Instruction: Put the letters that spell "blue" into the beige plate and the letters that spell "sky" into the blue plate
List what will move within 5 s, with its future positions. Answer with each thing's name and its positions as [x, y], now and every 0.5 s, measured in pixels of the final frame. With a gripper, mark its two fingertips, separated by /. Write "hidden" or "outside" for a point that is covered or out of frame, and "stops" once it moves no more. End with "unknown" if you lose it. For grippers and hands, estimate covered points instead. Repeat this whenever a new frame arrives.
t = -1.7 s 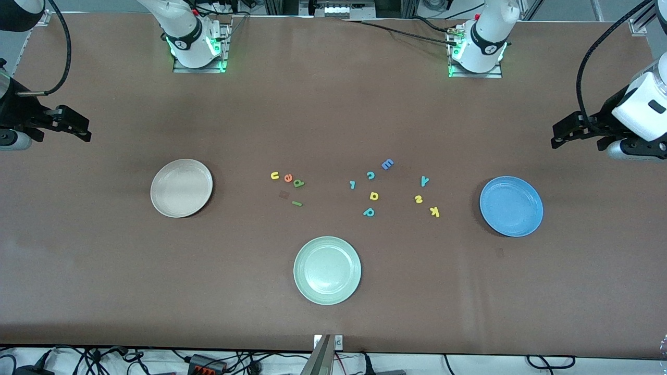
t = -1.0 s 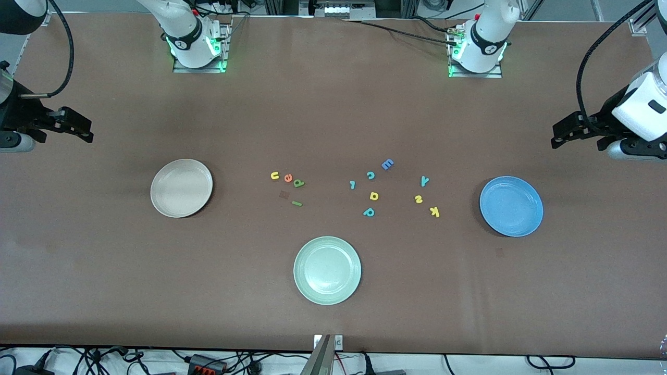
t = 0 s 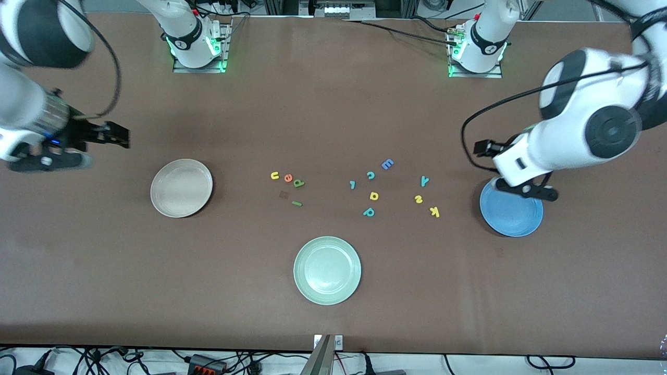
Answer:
robot's left gripper: [481, 153]/[517, 160] [451, 193]/[482, 200] [428, 212]/[457, 211] [430, 212]/[458, 210] [428, 212]/[450, 210] [428, 212]/[446, 211] [432, 211]/[441, 211] [436, 212]/[443, 212] [479, 215]/[486, 216] [495, 204]/[503, 205] [473, 203]/[497, 207]
robot's right gripper: [85, 147]/[124, 144] [175, 173]/[206, 166] [232, 174]/[260, 171] [255, 174]/[279, 173] [257, 174]/[278, 173] [260, 174]/[280, 172] [265, 173]/[277, 172] [255, 183]/[262, 183] [190, 188]/[198, 189] [170, 179]/[180, 179] [172, 198]/[201, 195]

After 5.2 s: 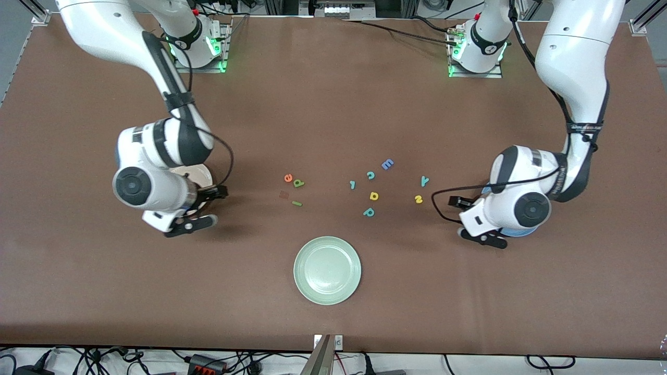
yellow letter s: [419, 199] hidden hidden hidden hidden hidden hidden hidden [498, 192] stops
robot's left gripper: [453, 203]/[481, 211] [412, 201]/[439, 202] [411, 199]/[436, 197] [416, 198]/[425, 198] [428, 198]/[434, 198] [492, 199]/[499, 200] [495, 196]/[509, 197] [461, 191]/[488, 198] [429, 180]/[453, 189] [419, 176]/[443, 187] [418, 176]/[435, 184]
robot's right gripper: [195, 201]/[223, 193] [247, 210]/[267, 188] [271, 217]/[281, 202] [289, 208]/[296, 195] [291, 209]/[298, 197] [293, 207]/[298, 198] [294, 204]/[296, 202] [259, 215]/[260, 213] [202, 199]/[205, 197] [182, 188]/[185, 186] [185, 185]/[197, 180]

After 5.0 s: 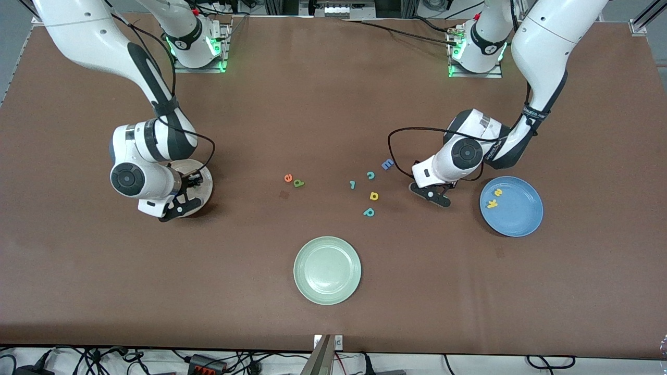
robot's left gripper: [418, 176]/[435, 184] [425, 180]/[431, 183] [442, 181]/[449, 184] [494, 191]/[503, 194] [499, 195]/[523, 202] [503, 203]/[536, 211] [516, 174]/[555, 179] [533, 148]/[573, 149] [555, 136]/[598, 135] stops
robot's right gripper: [185, 185]/[197, 180] [213, 184]/[241, 174] [275, 175]/[300, 164] [289, 180]/[308, 176] [290, 180]/[307, 178] stops

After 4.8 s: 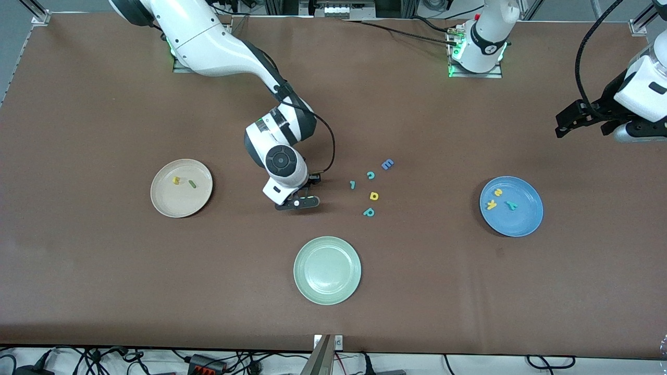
robot's right gripper: [294, 183]/[307, 181] [296, 181]/[306, 180] [277, 192]/[288, 191] [202, 187]/[213, 187] [175, 179]/[185, 177] [171, 185]/[191, 182] [216, 185]/[244, 179] [267, 173]/[292, 175] [284, 175]/[300, 178] stops

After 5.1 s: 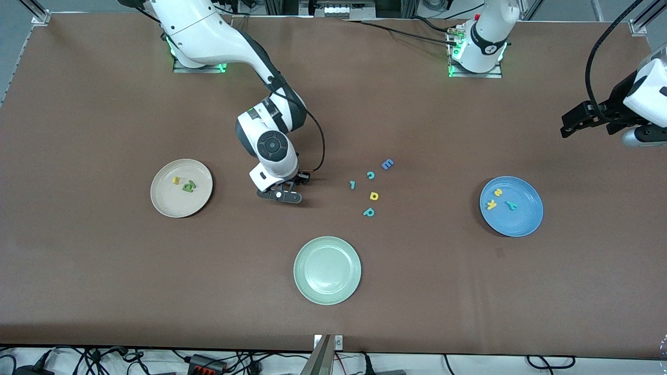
robot's right gripper: [283, 178]/[297, 180] [284, 180]/[292, 181] [246, 190]/[254, 191] [194, 184]/[202, 183] [189, 175]/[197, 174] [191, 175]/[199, 173] [176, 181]/[202, 177] [160, 184]/[189, 182] [127, 190]/[159, 191] [75, 200]/[111, 201] [40, 183]/[80, 185]

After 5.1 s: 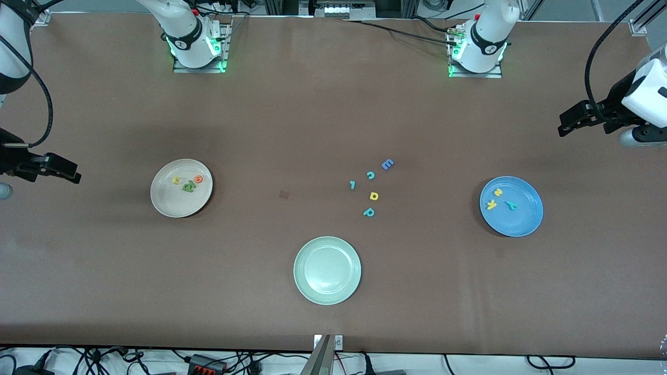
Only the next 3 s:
robot's right gripper: [39, 177]/[78, 179] [32, 164]/[73, 166] [6, 153]/[49, 155] [15, 138]/[57, 141] [19, 117]/[61, 120] stops

